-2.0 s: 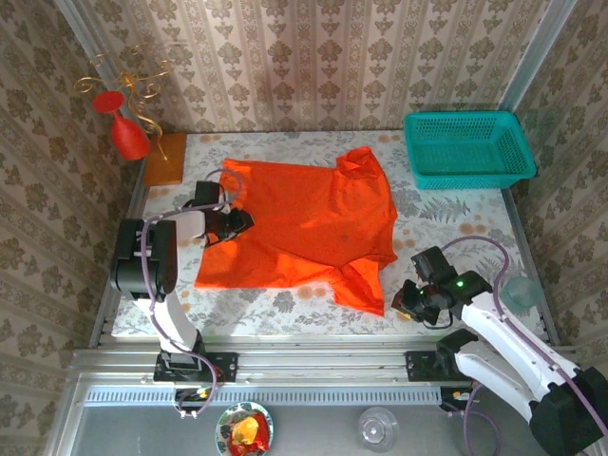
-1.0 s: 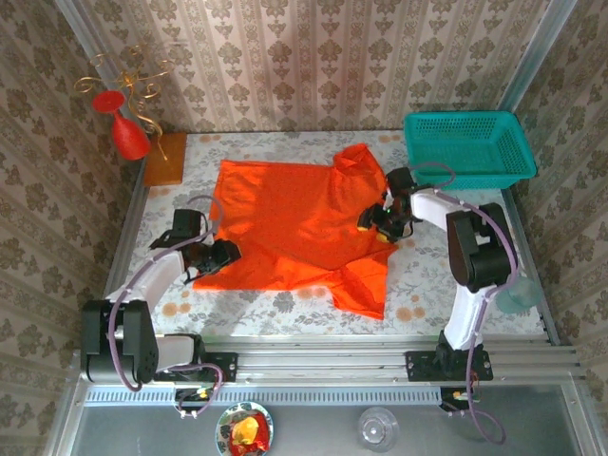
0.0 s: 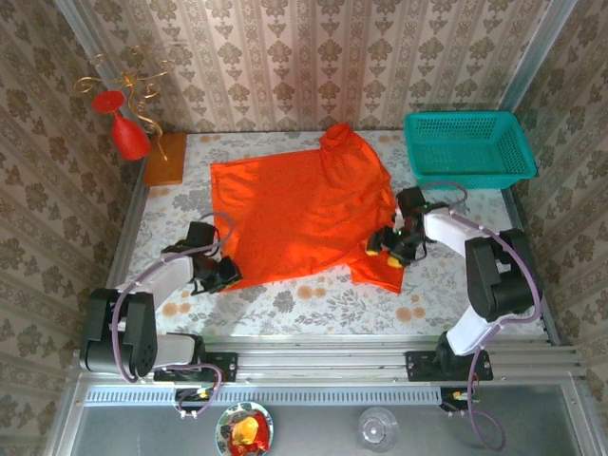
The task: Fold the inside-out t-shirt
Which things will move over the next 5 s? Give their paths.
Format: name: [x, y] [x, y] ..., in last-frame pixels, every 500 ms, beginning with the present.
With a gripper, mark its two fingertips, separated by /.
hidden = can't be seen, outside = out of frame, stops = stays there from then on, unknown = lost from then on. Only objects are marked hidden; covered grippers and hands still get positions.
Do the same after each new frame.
orange t-shirt: [308, 211] [310, 218] [310, 218] [310, 219] [311, 219] [311, 219] [311, 219] [313, 222] [316, 226] stops
robot's left gripper: [234, 281]/[239, 278] [224, 282]/[230, 278] [221, 280]/[227, 276] [219, 280]/[226, 275] [204, 293]/[213, 286] [208, 297]/[215, 292] [209, 289]/[215, 285] [210, 294]/[217, 289] [210, 283]/[211, 283] [206, 277]/[206, 277] [214, 259]/[215, 259]
robot's right gripper: [370, 252]/[387, 261] [379, 271]/[397, 280] [390, 298]/[402, 302] [391, 305]/[399, 308] [395, 306]/[398, 307] [394, 305]/[398, 306] [394, 304]/[398, 305] [395, 304]/[398, 305] [402, 295]/[403, 295] [411, 294]/[412, 295] [403, 243]/[404, 243]

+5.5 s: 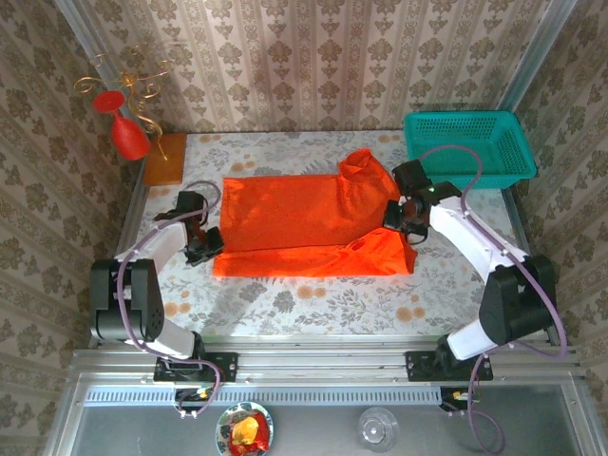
robot's left gripper: [216, 254]/[217, 253] [212, 249]/[218, 246] [228, 252]/[233, 251] [233, 270]/[235, 269] [231, 270]/[233, 269] [230, 273]/[233, 272] [229, 261]/[234, 259] [227, 258]/[232, 256] [215, 250]/[222, 248] [211, 260]/[216, 258] [212, 264]/[217, 263]
robot's right gripper: [394, 225]/[395, 226] [389, 219]/[397, 220] [378, 238]/[396, 244] [380, 259]/[406, 271] [387, 250]/[414, 262] [394, 255]/[420, 268] [388, 245]/[412, 257] [376, 266]/[402, 275] [386, 269]/[412, 276] [382, 240]/[403, 243] [378, 237]/[390, 238]

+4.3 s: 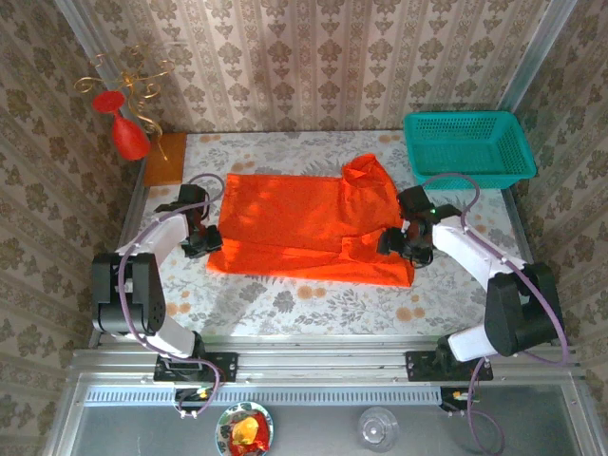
robot's left gripper: [209, 251]/[215, 249] [212, 264]/[217, 263] [212, 264]/[216, 263] [212, 264]/[216, 263] [215, 252]/[220, 250] [219, 258]/[223, 256] [217, 259]/[221, 258] [217, 260]/[223, 258] [227, 260]/[232, 258] [229, 271]/[234, 269] [229, 260]/[235, 258]
robot's right gripper: [384, 252]/[407, 258] [378, 235]/[395, 236] [387, 235]/[388, 235] [396, 228]/[401, 228] [394, 246]/[408, 248] [398, 261]/[405, 262] [408, 270]/[409, 271] [409, 280]/[420, 283] [384, 271]/[397, 276] [390, 264]/[405, 269] [352, 240]/[368, 240]

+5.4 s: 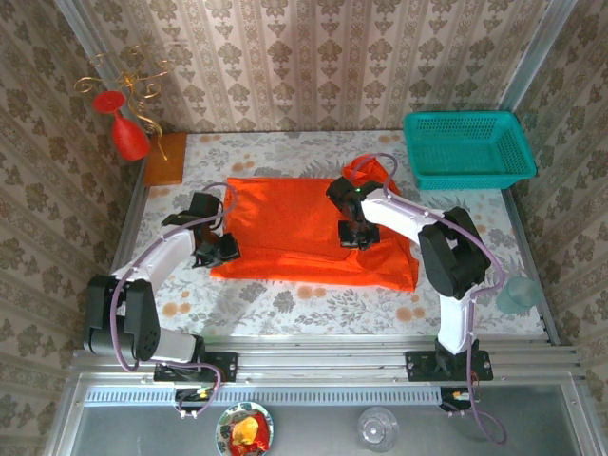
orange t-shirt: [319, 228] [319, 227] [319, 227] [318, 233] [316, 243] [314, 247] stops
robot's left gripper: [230, 259]/[236, 257] [231, 259]/[237, 257] [232, 261]/[238, 259] [224, 256]/[230, 253] [220, 275]/[226, 271] [215, 272]/[222, 268] [209, 218]/[218, 214] [213, 210]/[221, 206] [214, 205]/[221, 201] [220, 199]/[223, 197] [224, 196]/[225, 196]
robot's right gripper: [357, 246]/[359, 246] [359, 237]/[360, 237] [363, 238]/[378, 239] [380, 263]/[399, 270] [383, 271]/[401, 280] [382, 264]/[400, 272] [364, 208]/[378, 211] [365, 180]/[377, 182] [361, 168]/[369, 170] [363, 170]/[365, 171] [365, 166]/[366, 166]

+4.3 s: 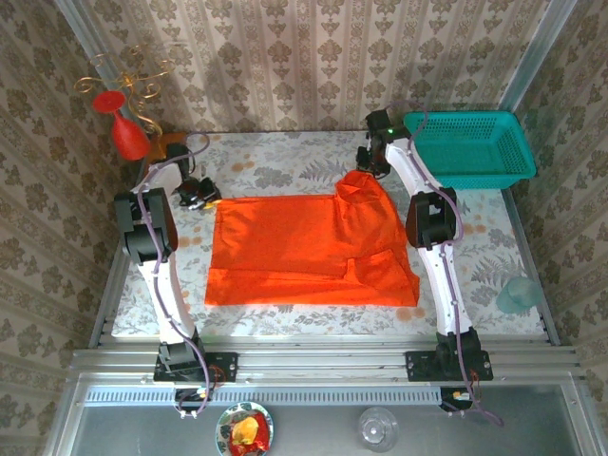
orange t-shirt: [313, 248] [313, 248] [313, 247] [313, 247] [313, 247] [313, 247] [313, 249] [313, 261] [313, 264] stops
robot's left gripper: [215, 203]/[220, 201] [224, 197]/[224, 197] [224, 190]/[224, 189] [225, 192]/[225, 192] [227, 192]/[227, 192] [220, 194]/[221, 194] [214, 207]/[215, 207] [213, 224]/[213, 223] [213, 243]/[213, 243] [209, 257]/[214, 253] [223, 241]/[226, 239]
robot's right gripper: [362, 170]/[367, 171] [364, 170]/[365, 170] [371, 150]/[371, 150] [367, 169]/[376, 169] [369, 170]/[370, 170] [373, 158]/[374, 158] [393, 194]/[394, 194] [407, 234]/[407, 234] [402, 261]/[403, 261] [402, 283]/[411, 285] [374, 264]/[385, 267]

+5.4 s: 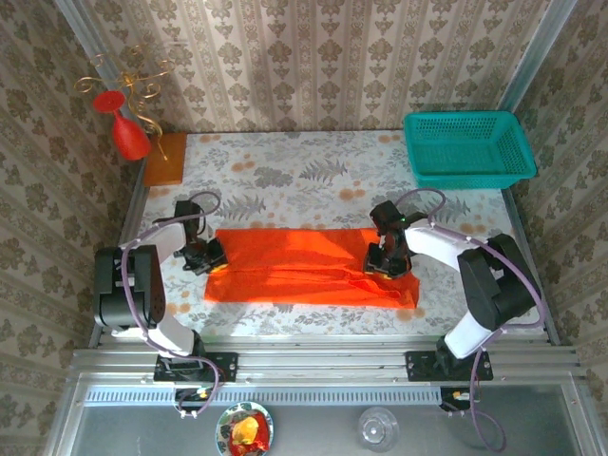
robot's left gripper: [221, 267]/[224, 265] [221, 266]/[224, 265] [221, 266]/[224, 265] [219, 267]/[222, 265] [218, 259]/[221, 257] [228, 250]/[230, 249] [229, 249]/[231, 248] [247, 240]/[250, 239] [319, 253]/[326, 251] [341, 277]/[349, 275] [347, 273]/[348, 273]
robot's right gripper: [369, 272]/[380, 275] [389, 234]/[402, 238] [391, 232]/[406, 235] [403, 227]/[404, 228] [398, 220]/[410, 223] [353, 251]/[363, 251] [340, 269]/[357, 261] [336, 280]/[351, 277] [388, 284]/[401, 290] [384, 284]/[394, 291] [391, 285]/[392, 286]

